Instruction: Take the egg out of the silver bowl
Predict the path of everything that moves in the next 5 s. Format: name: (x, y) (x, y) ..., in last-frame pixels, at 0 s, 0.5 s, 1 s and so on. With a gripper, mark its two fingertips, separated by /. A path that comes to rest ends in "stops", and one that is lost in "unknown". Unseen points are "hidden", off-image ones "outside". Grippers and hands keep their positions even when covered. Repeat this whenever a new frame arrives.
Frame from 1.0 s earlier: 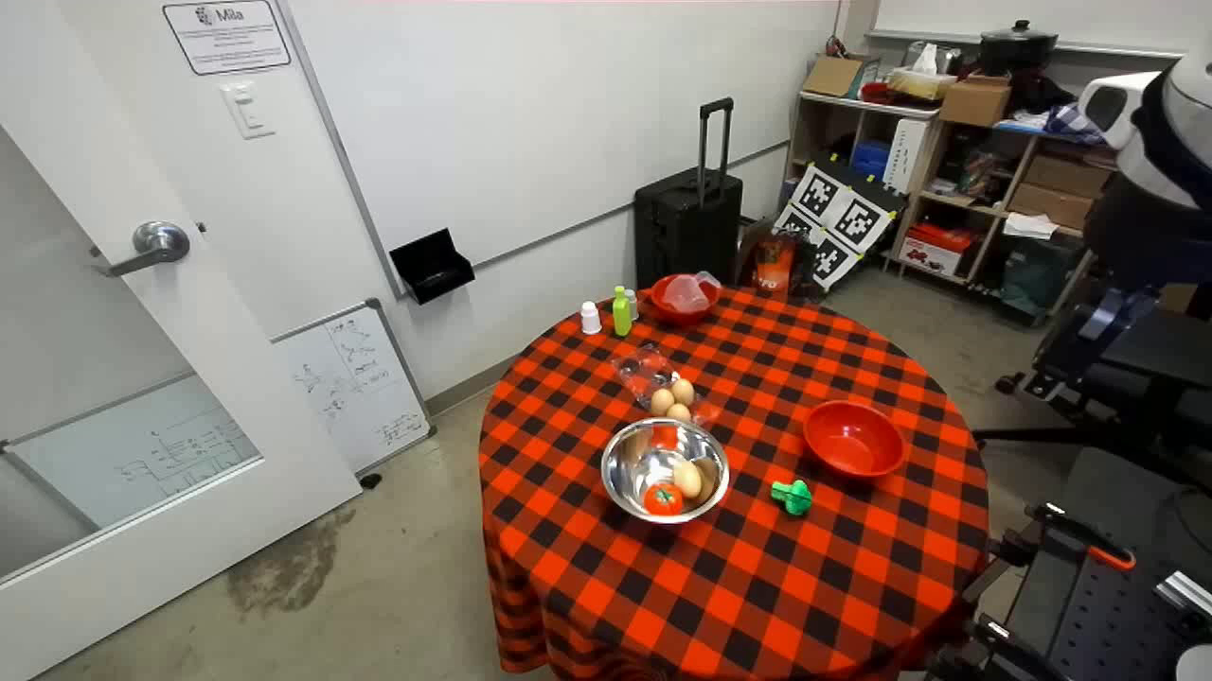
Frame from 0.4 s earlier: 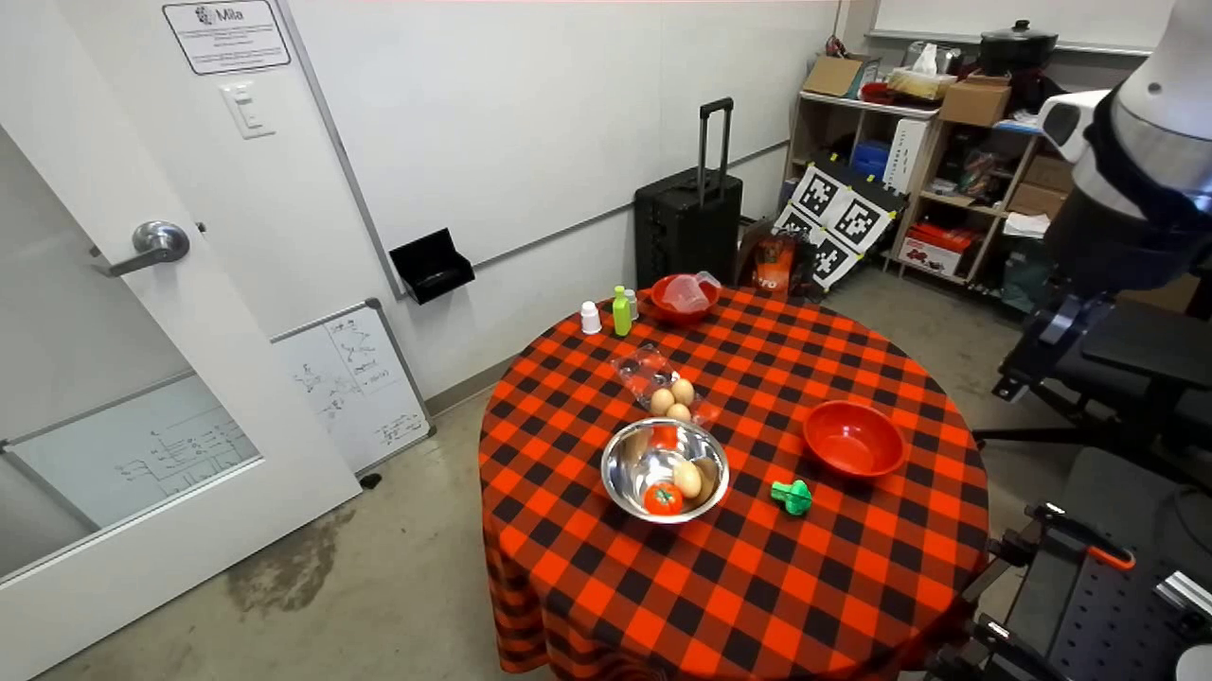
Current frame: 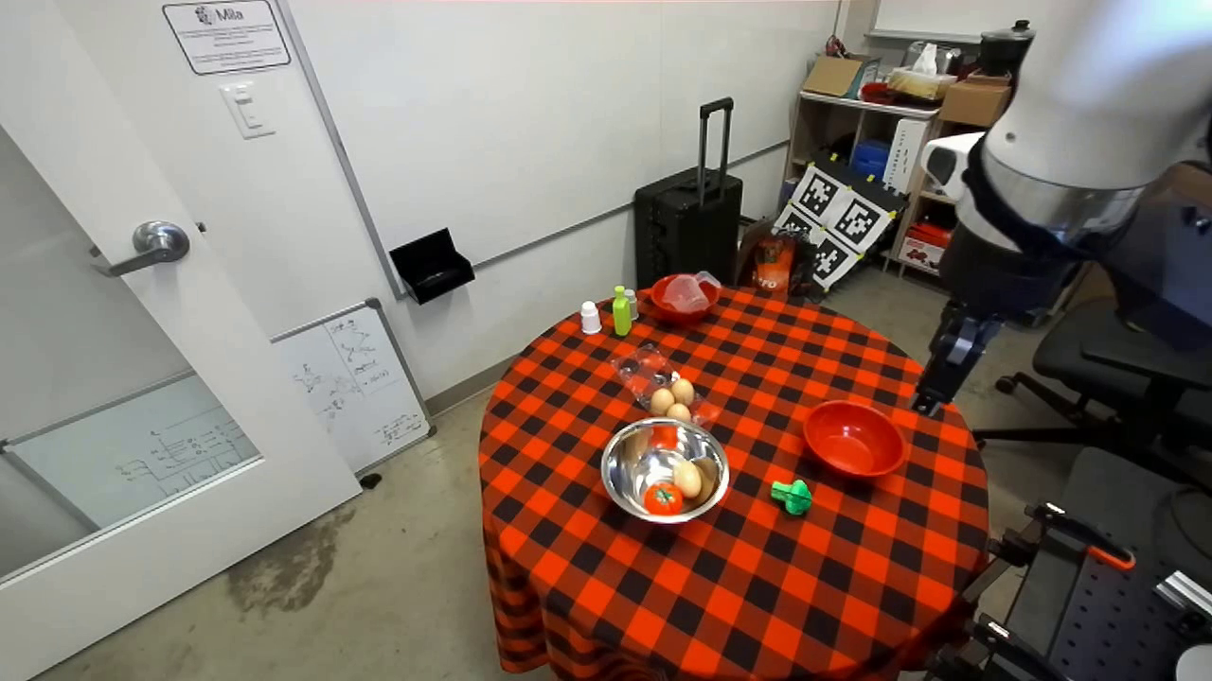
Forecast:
gripper: (941, 343)/(916, 402) (840, 375)/(820, 432) (773, 397)/(742, 443) (732, 409)/(694, 446) (712, 426)/(671, 456) (696, 440)/(651, 461) (705, 452)/(656, 467) (713, 462)/(663, 475) (709, 468)/(661, 481) stops

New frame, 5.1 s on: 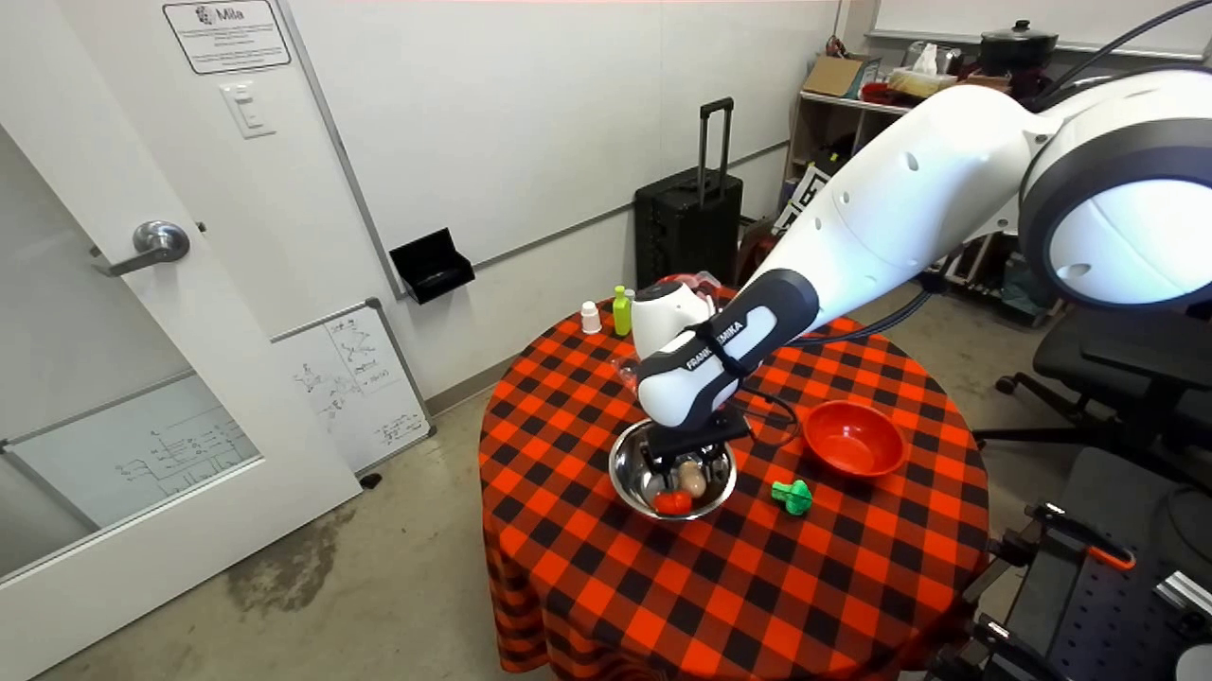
brown egg: (691, 479) (686, 475) (683, 446) (731, 418) (774, 412) (790, 417) (782, 427) (763, 432) (753, 437) stops
gripper: (708, 477)/(673, 486) (699, 477)/(674, 483) (686, 445)/(660, 450) (742, 413)/(714, 420) (800, 408)/(773, 416) (810, 414)/(783, 420) (794, 429)/(768, 433) (770, 432)/(746, 437) (766, 442)/(742, 447) (762, 439)/(737, 445) (775, 427)/(729, 437)

